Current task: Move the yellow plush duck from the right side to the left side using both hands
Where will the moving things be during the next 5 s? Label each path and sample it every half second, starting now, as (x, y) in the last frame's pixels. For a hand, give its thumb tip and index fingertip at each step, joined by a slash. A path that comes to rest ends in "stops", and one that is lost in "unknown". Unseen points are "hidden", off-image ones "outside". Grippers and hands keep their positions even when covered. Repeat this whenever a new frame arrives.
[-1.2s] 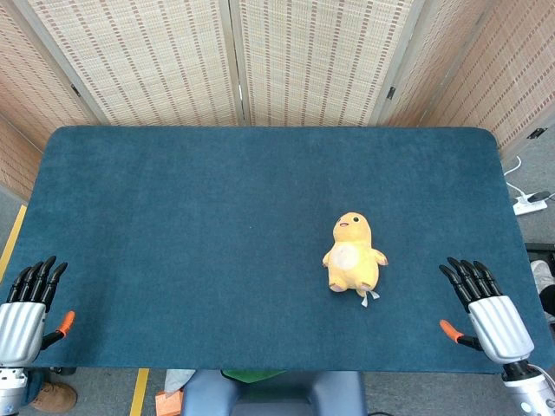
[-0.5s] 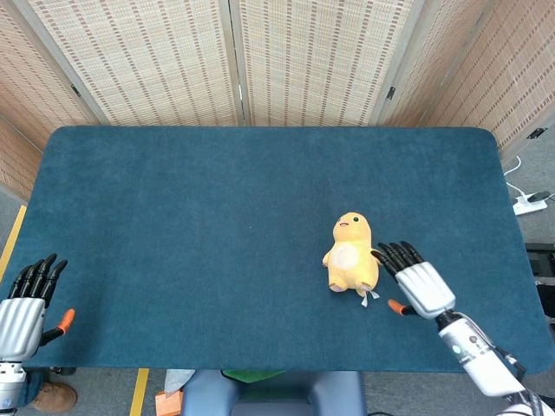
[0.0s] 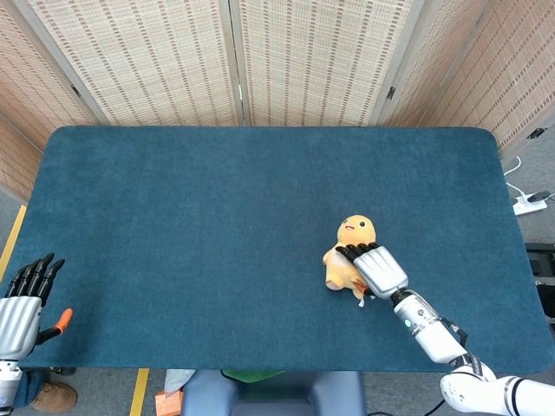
yellow plush duck: (351, 257) (284, 280) (238, 295) (239, 295) (239, 295) (242, 296) (235, 294) (189, 288) (117, 286) (116, 298) (119, 298)
left robot hand: (69, 310)/(63, 260) (70, 311)/(64, 261) (65, 315)/(58, 264) (66, 315)/(59, 264) (134, 330)/(147, 283) (204, 329)/(227, 288) (232, 324)/(257, 289) (188, 316)/(207, 285) (117, 312)/(134, 279) (119, 321)/(133, 284) (126, 325)/(134, 278)
right robot hand: (356, 283)/(336, 249) (297, 310)/(275, 285) (245, 322)/(220, 302) (265, 333)/(223, 293) (404, 318)/(401, 262) (460, 333)/(463, 273) (482, 340)/(487, 278) (466, 343)/(467, 282) (441, 348)/(437, 287) (424, 349)/(417, 291) (425, 351)/(418, 293)

